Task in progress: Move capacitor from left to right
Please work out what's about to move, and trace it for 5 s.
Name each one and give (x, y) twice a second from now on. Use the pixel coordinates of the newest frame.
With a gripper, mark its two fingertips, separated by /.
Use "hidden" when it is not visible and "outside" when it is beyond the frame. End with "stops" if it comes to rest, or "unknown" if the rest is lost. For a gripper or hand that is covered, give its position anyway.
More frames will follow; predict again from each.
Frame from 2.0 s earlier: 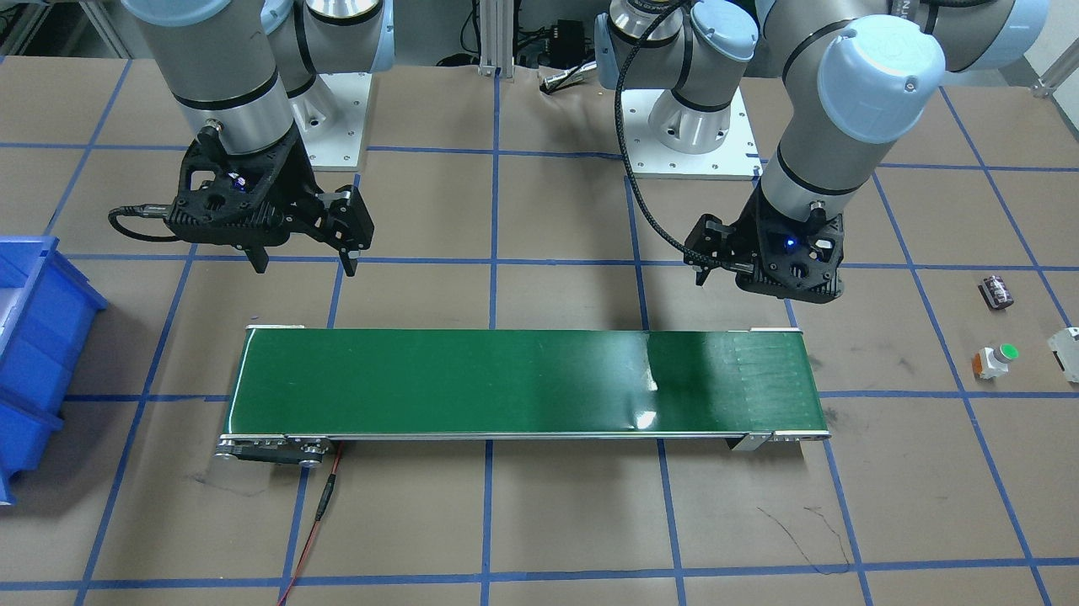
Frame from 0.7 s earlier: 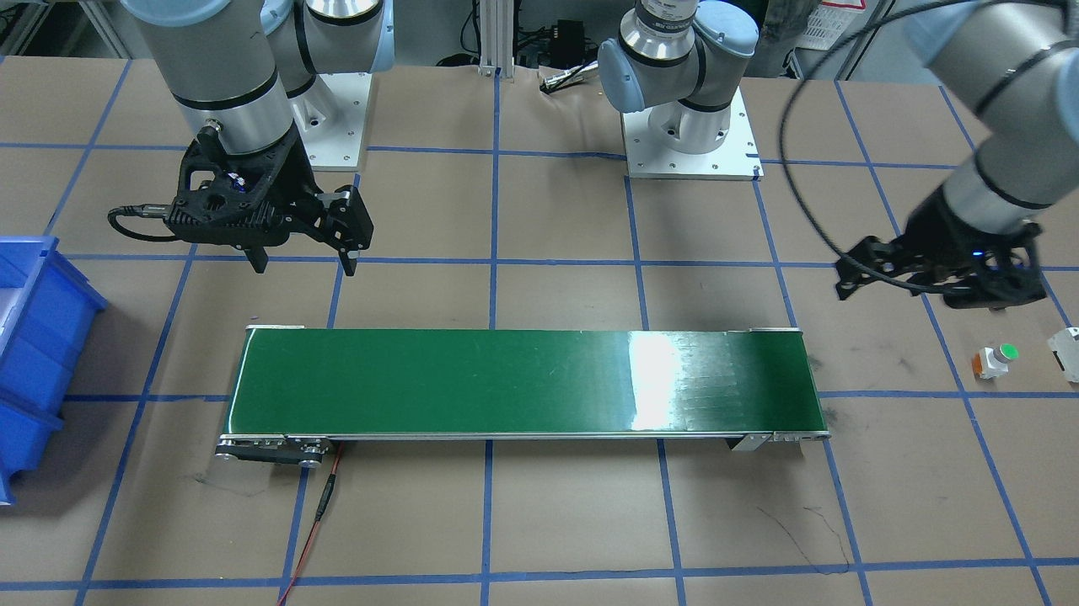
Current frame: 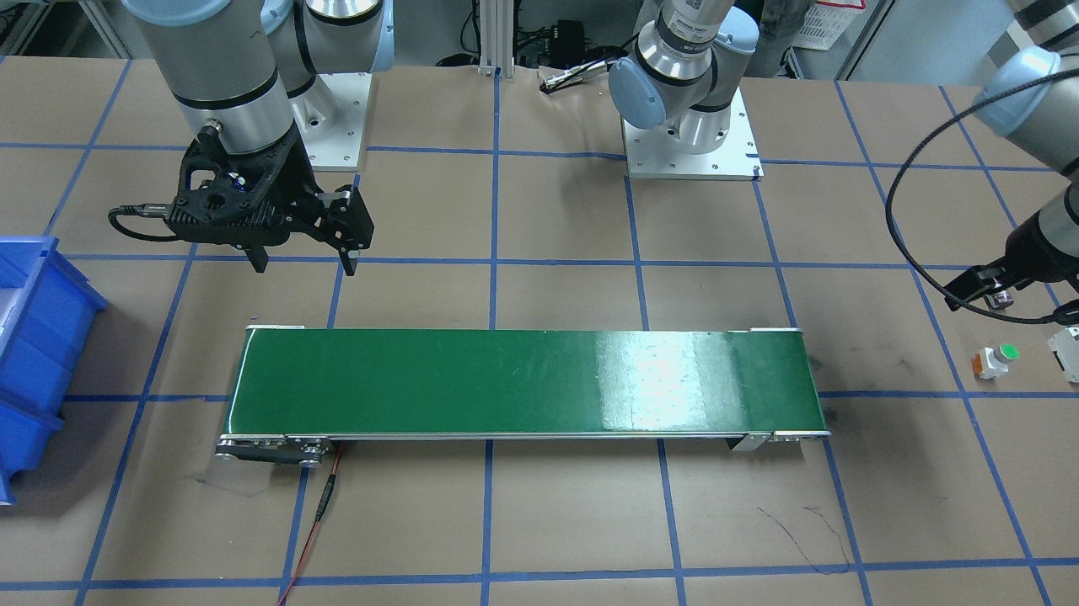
dark cylindrical capacitor: (996, 293) (996, 293) (996, 293) (996, 293) (996, 293) (996, 293) (999, 293) (1005, 294) (1006, 297) (951, 327) (896, 358)
robot's left gripper: (1011, 284)/(951, 303) (1047, 284)/(989, 297) (1050, 276)/(990, 281) (1042, 278)/(986, 281) (1027, 289)/(978, 293) (1013, 287)/(966, 291) (1005, 287)/(970, 290) (997, 285)/(978, 287) (1014, 289)/(994, 292) (1007, 331)/(985, 337) (919, 369)/(894, 369)

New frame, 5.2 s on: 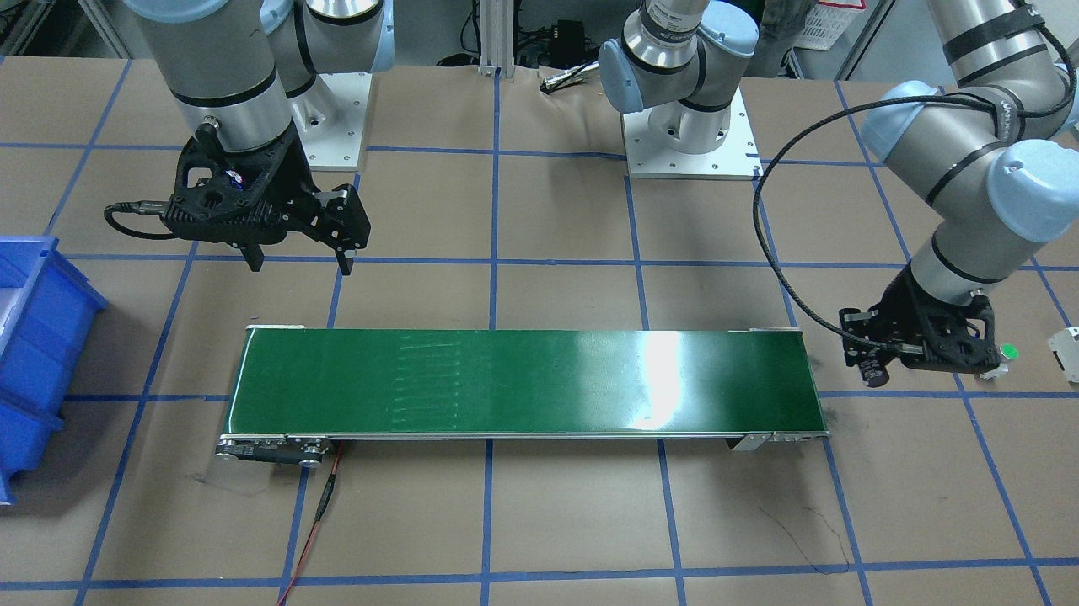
dark cylindrical capacitor: (873, 370) (811, 365) (749, 360) (729, 359) (722, 360) (715, 360) (694, 360) (672, 360) (652, 360) (632, 360) (606, 359)
robot's left gripper: (875, 362)/(851, 360) (772, 343)/(748, 341) (745, 343)/(721, 341) (737, 343)/(715, 342) (732, 350)/(710, 348) (747, 354)/(704, 351) (773, 349)/(710, 346) (793, 349)/(724, 345) (795, 348)/(725, 344) stops
robot's right gripper: (344, 268)/(263, 264) (344, 268)/(262, 264) (344, 268)/(262, 264) (344, 268)/(262, 264) (344, 268)/(262, 264) (344, 268)/(262, 264) (344, 268)/(262, 264) (345, 268)/(264, 264) (351, 269)/(272, 266) (365, 272)/(288, 270) (372, 280)/(298, 279)

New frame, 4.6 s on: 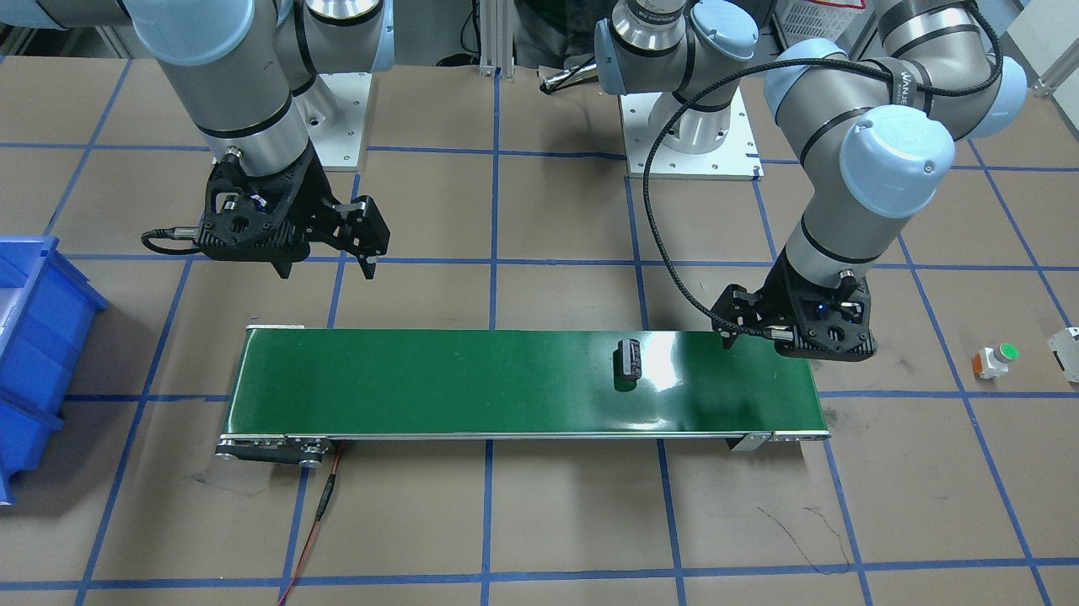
dark cylindrical capacitor: (629, 360) (602, 359) (577, 359) (553, 359) (529, 359) (505, 359) (481, 359) (454, 359) (428, 359) (402, 359) (368, 357)
robot's right gripper: (367, 272)/(290, 271) (373, 283)/(299, 281) (378, 303)/(306, 301) (384, 334)/(313, 332) (396, 360)/(328, 359) (412, 356)/(345, 357) (419, 352)/(356, 354) (420, 358)/(356, 359) (421, 355)/(358, 355) (418, 350)/(361, 349) (405, 345)/(381, 344)

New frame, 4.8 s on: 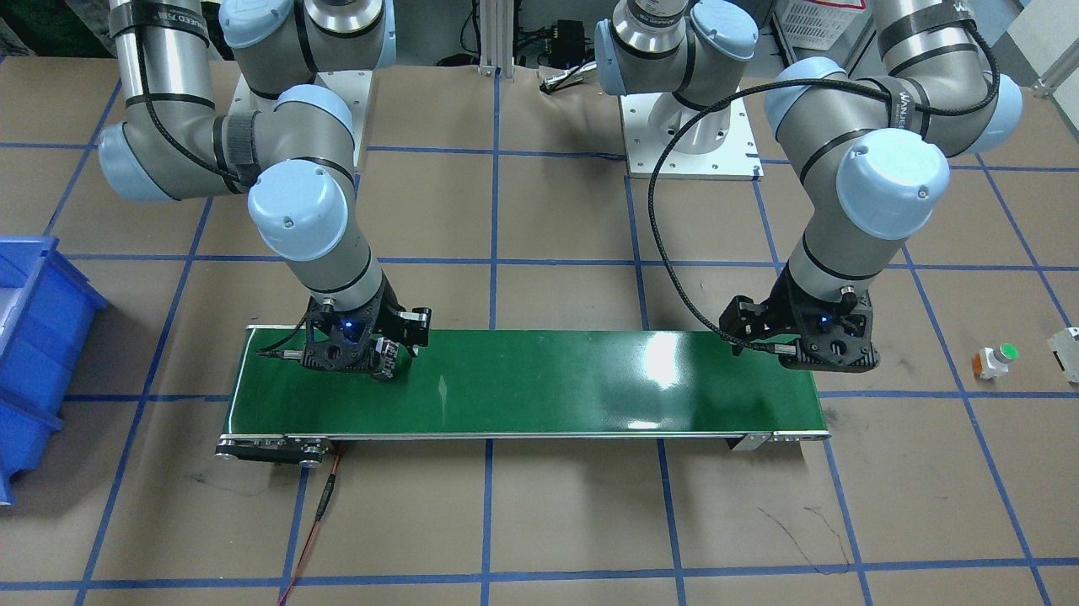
dark cylindrical capacitor: (386, 359) (332, 355) (277, 352) hidden hidden hidden hidden hidden hidden hidden hidden
robot's right gripper: (414, 348)/(370, 346) (400, 344)/(378, 343) (350, 341)/(324, 340) (173, 316)/(142, 313) (10, 290)/outside outside outside (7, 339)/outside (4, 349)/outside outside outside

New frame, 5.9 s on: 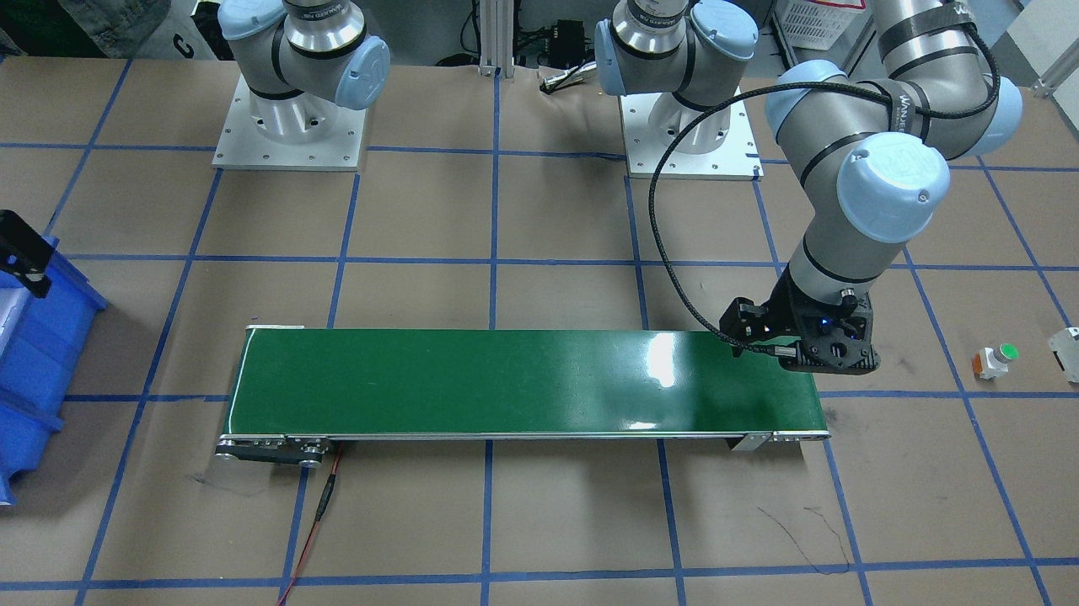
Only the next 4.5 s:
robot's left gripper: (809, 354)/(739, 351) (809, 354)/(740, 351) (810, 354)/(740, 350) (810, 353)/(741, 350) (812, 353)/(743, 351) (823, 351)/(753, 351) (842, 353)/(774, 355) (842, 353)/(775, 356) (823, 330)/(749, 328) (807, 270)/(729, 264)
robot's right gripper: (36, 287)/outside (168, 279)/(80, 273) (256, 270)/(171, 262) (290, 264)/(207, 255) (291, 265)/(208, 255) (290, 265)/(206, 255) (282, 265)/(197, 254) stops

